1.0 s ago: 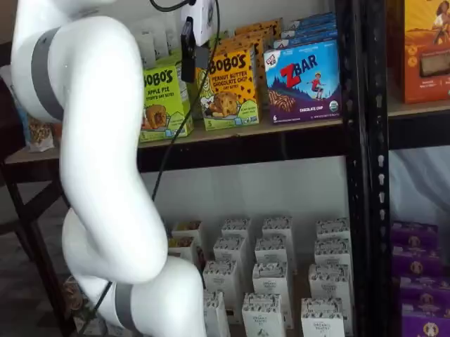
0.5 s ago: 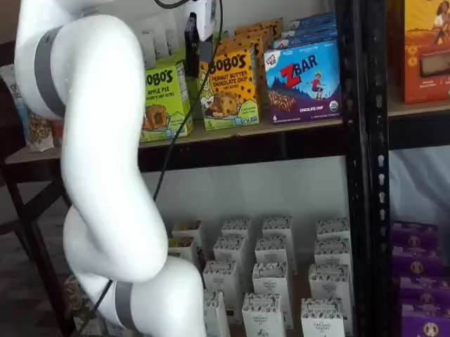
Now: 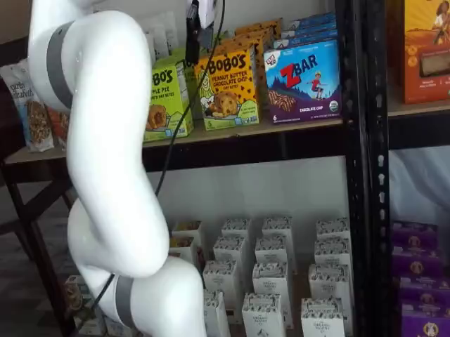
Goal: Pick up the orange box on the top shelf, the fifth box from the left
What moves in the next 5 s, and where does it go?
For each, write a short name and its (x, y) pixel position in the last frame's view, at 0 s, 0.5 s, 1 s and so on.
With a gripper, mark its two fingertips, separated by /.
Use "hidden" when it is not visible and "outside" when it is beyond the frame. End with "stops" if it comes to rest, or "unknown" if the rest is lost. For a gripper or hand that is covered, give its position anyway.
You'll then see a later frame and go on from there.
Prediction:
gripper: (193, 60)/(206, 46) (204, 55)/(216, 37) (219, 61)/(229, 39) (228, 68)/(237, 45) (228, 71)/(237, 51) (229, 74)/(238, 55) (231, 80)/(239, 63) (229, 82)/(237, 64) (231, 81)/(239, 63) (235, 80)/(242, 61) (235, 82)/(243, 64)

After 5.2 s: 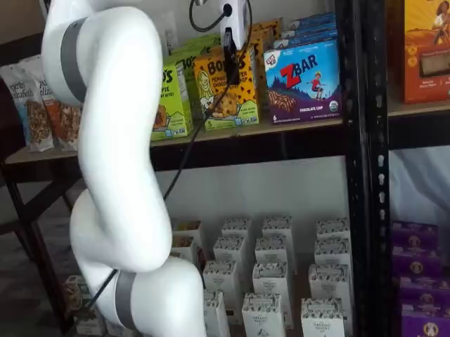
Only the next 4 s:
orange Bobo's peanut butter box: (227, 89) (227, 89) (227, 90) (226, 90) (226, 90) (226, 90) (226, 90) (223, 90) (214, 84)
gripper: (235, 82)/(243, 65) (235, 81)/(242, 66) (236, 81)/(241, 68) (235, 81)/(240, 69) (234, 81)/(240, 68) (234, 81)/(240, 68) (235, 80)/(239, 72) (233, 79)/(237, 73) (223, 74)/(227, 68)

